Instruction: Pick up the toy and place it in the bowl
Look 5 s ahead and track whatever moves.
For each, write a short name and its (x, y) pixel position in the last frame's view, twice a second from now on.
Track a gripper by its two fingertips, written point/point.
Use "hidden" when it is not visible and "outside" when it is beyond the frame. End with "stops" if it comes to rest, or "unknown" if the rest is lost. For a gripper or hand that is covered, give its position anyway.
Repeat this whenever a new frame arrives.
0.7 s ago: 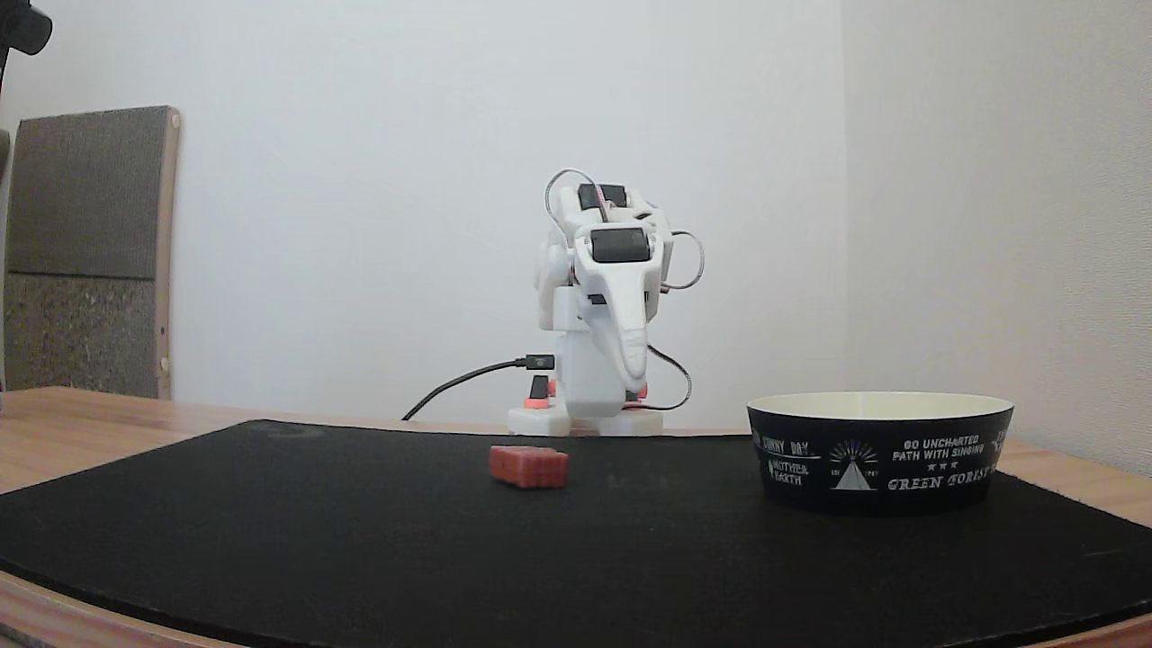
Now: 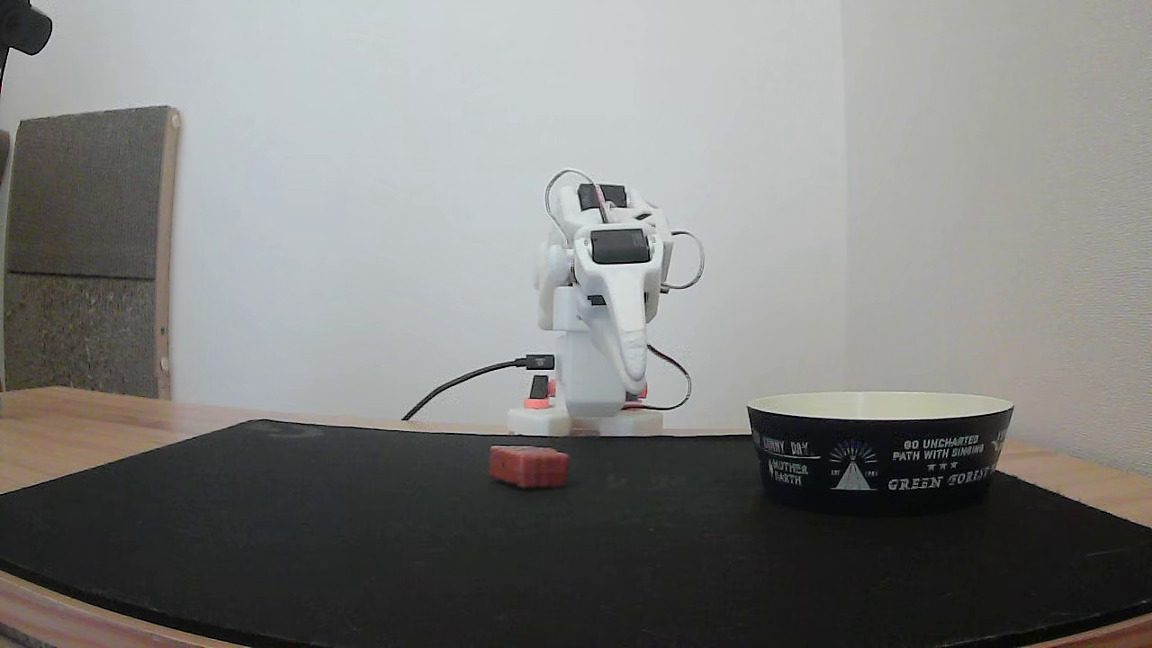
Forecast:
red toy block: (527, 466) (527, 466) (527, 466) (527, 466) (527, 466) (527, 466) (527, 466) (527, 468) (527, 469) (745, 362) hidden
white robot gripper: (637, 374)/(635, 387) (637, 374)/(635, 387) (613, 333)/(623, 373) (573, 264)/(602, 349) (532, 313)/(586, 377) (491, 391)/(571, 419) (450, 470)/(556, 461) (466, 476)/(550, 462) (483, 483)/(545, 464) (750, 357)/(729, 374) (790, 260)/(755, 331)

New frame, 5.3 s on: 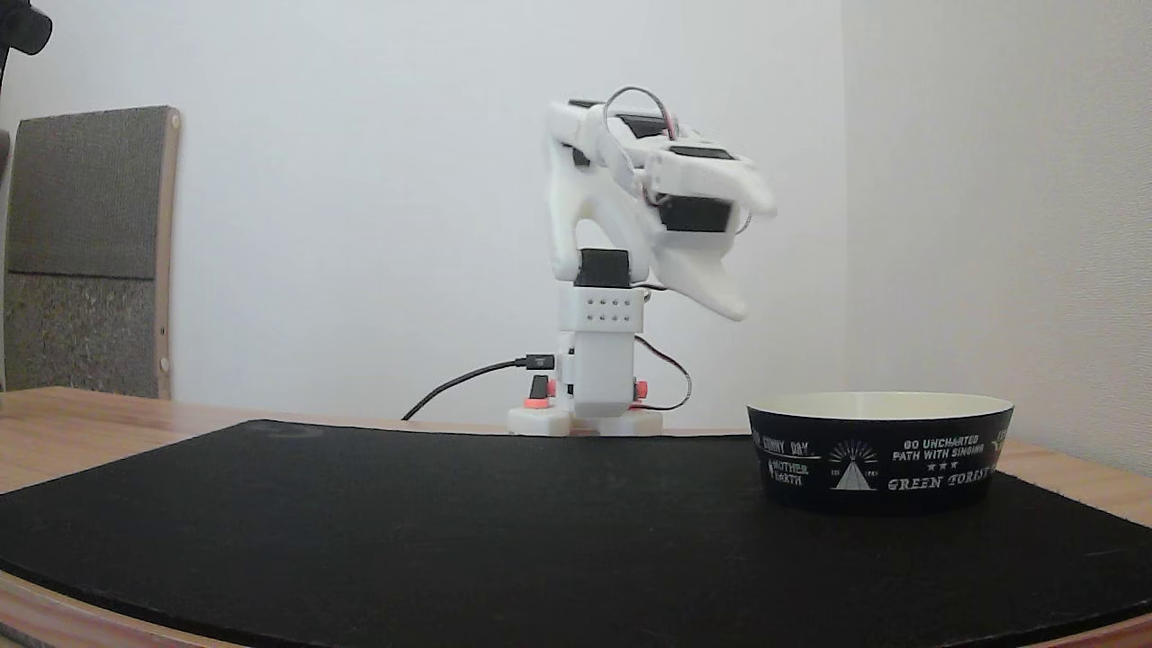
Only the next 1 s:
white robot gripper: (770, 211)/(740, 317) (644, 355)/(643, 369) (643, 373)/(641, 385)

